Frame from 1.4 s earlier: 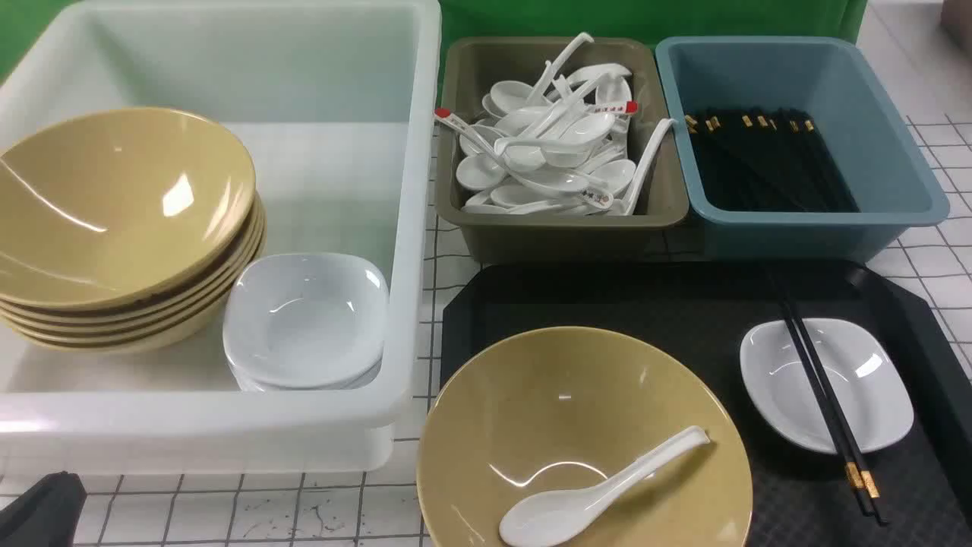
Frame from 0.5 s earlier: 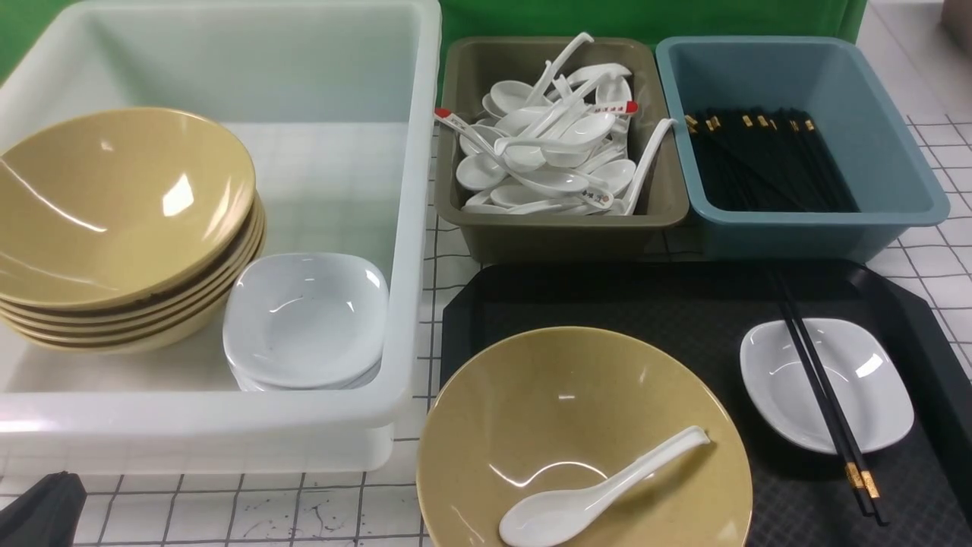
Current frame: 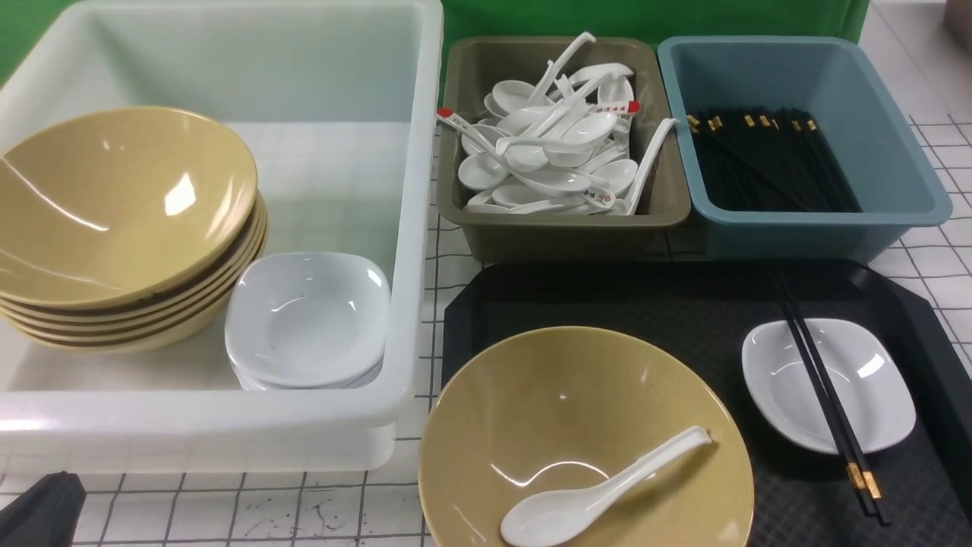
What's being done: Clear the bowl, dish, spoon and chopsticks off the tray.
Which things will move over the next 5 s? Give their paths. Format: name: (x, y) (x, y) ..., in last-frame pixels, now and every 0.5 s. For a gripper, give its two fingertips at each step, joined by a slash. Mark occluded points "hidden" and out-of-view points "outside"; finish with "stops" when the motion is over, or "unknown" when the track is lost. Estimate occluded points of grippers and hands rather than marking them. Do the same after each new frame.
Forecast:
black chopsticks: (828, 397) (828, 397) (828, 397) (828, 397) (828, 397) (828, 397) (828, 397) (828, 397) (828, 397) (828, 397) (821, 317)
robot's left gripper: (71, 493)/(72, 493) (71, 493)/(72, 493) (68, 481)/(69, 481) (110, 445)/(110, 445) (113, 436)/(113, 436) (106, 429)/(106, 429) (83, 323)/(84, 323) (203, 286)/(204, 286) (426, 342)/(427, 343) (435, 351)/(436, 352) (430, 343)/(431, 344)
robot's right gripper: outside outside outside outside outside outside outside outside (848, 330)/(890, 317) (801, 386)/(863, 370) (830, 405)/(848, 400)

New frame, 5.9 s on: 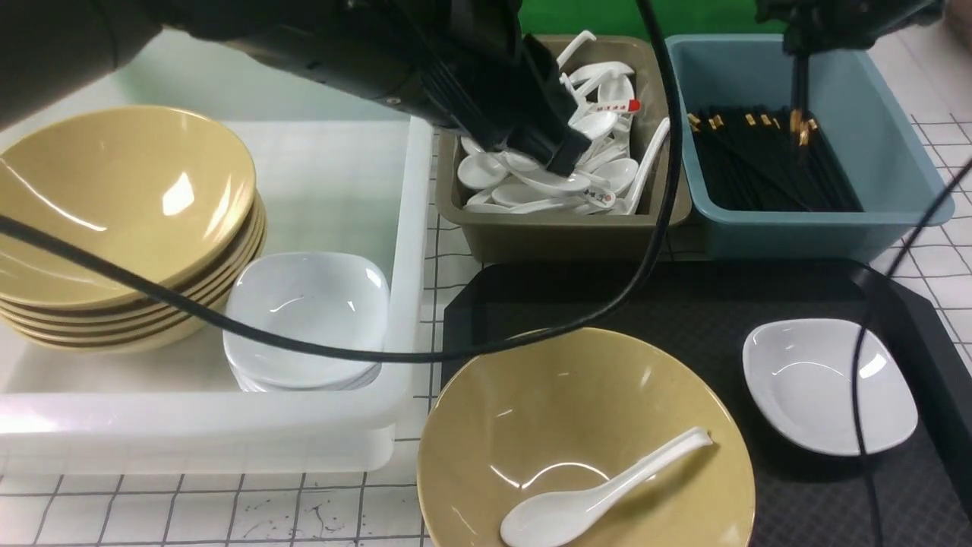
black chopsticks: (800, 79) (751, 150) hidden hidden hidden (741, 164) stops
white soup spoon: (597, 492) (597, 492) (597, 492) (596, 464) (592, 320) (588, 170) (593, 94) (609, 149) stops
large tan bowl: (585, 460) (585, 460) (585, 460) (585, 460) (585, 460) (585, 460) (585, 460) (585, 460) (591, 449) (451, 294) (190, 115)
robot's left gripper: (558, 112)/(559, 113) (442, 121)/(443, 122) (236, 388)/(237, 390) (268, 384)/(269, 386) (320, 324)/(321, 325) (300, 143)/(301, 144) (375, 200)/(377, 201) (508, 292)/(546, 327) (528, 391)/(550, 416) (437, 215)/(439, 216) outside
robot's right gripper: (789, 43)/(806, 43) (768, 109)/(817, 104) (610, 248)/(641, 199) (627, 501)/(617, 437) (616, 502)/(612, 481) (593, 146)/(605, 129) (581, 89)/(644, 64) (737, 103)/(758, 89) (889, 224)/(893, 221) (766, 190)/(770, 186) (577, 127)/(581, 121)

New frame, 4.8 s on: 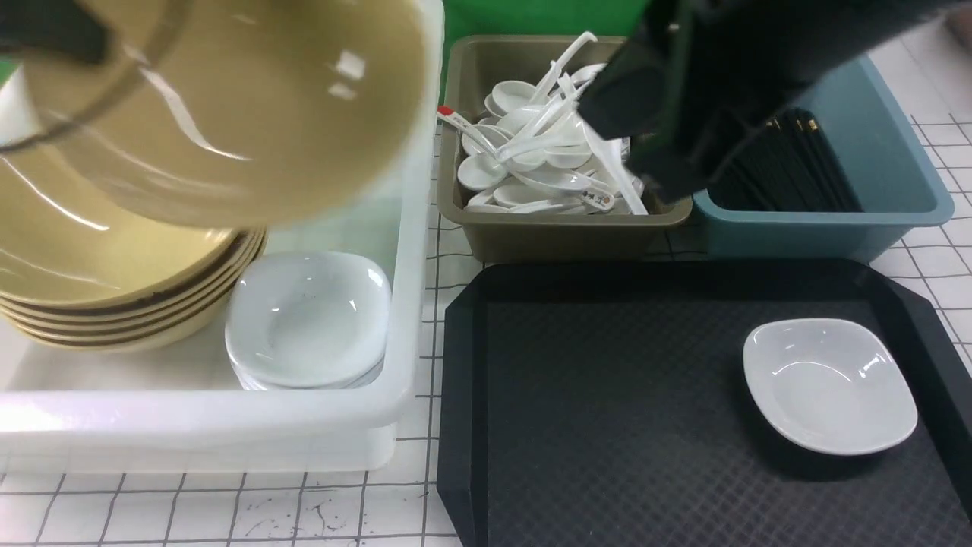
large tan bowl: (228, 88) (132, 156) (104, 189) stops
small white dish: (828, 386) (828, 386) (828, 386) (828, 386) (828, 386) (826, 387) (797, 347) (514, 236) (308, 235) (284, 269) (291, 302)
robot's left gripper: (92, 49)/(94, 48) outside outside (297, 168)/(300, 169) (670, 349)/(671, 351) (740, 316)/(789, 347) (768, 306)/(771, 308) (548, 54)/(550, 56) (186, 166)/(188, 167) (267, 235)/(275, 241) (207, 154)/(273, 209)
robot's right gripper: (597, 116)/(601, 111) (619, 94)/(623, 86) (641, 97)/(646, 89) (734, 99)/(739, 91) outside outside outside (869, 121)/(875, 112) (739, 37)/(746, 28) (714, 54)/(721, 45) (711, 49)/(718, 40)

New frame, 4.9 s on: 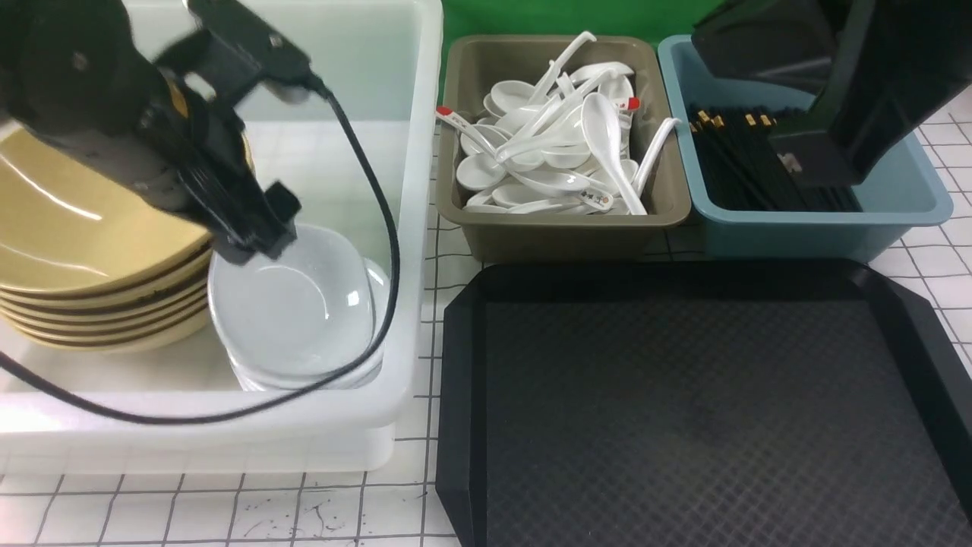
small white dish: (292, 302) (287, 301) (289, 301) (291, 298) (307, 292) (302, 317) (306, 323) stops
robot's left gripper: (219, 180)/(277, 231) (128, 268)/(157, 279) (179, 305)/(192, 307) (202, 324)/(248, 319) (257, 280)/(260, 280) (235, 338)/(257, 340) (191, 249)/(265, 254) outside outside outside outside
robot's right gripper: (711, 49)/(718, 40) (714, 54)/(721, 45) (717, 63)/(725, 52) (733, 85)/(742, 72) (756, 73)/(766, 59) (755, 74)/(766, 58) (754, 64)/(765, 48) (905, 231)/(915, 215) (931, 286)/(941, 269) (925, 293)/(937, 273) outside

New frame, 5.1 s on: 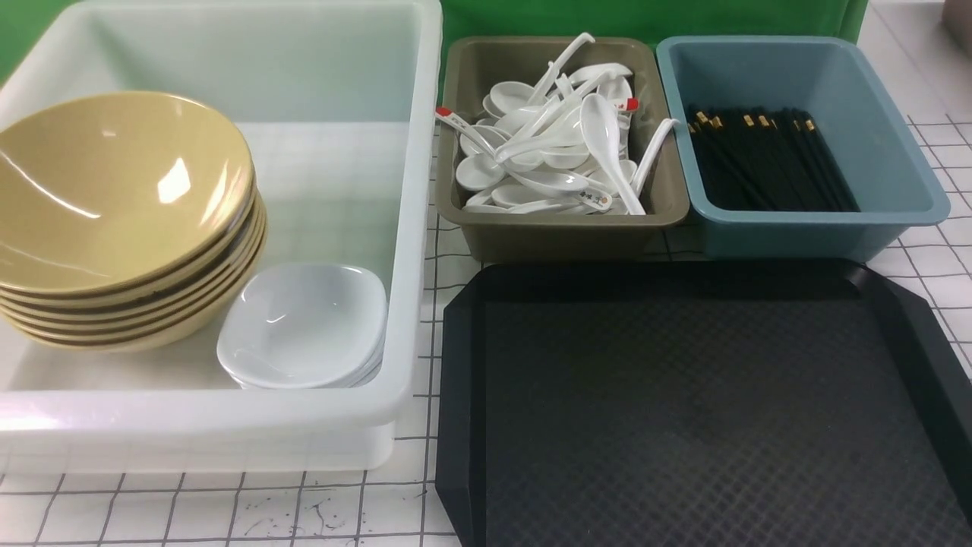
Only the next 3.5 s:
robot's left gripper: outside outside outside outside (50, 461)/(50, 461) (68, 493)/(68, 493) stops

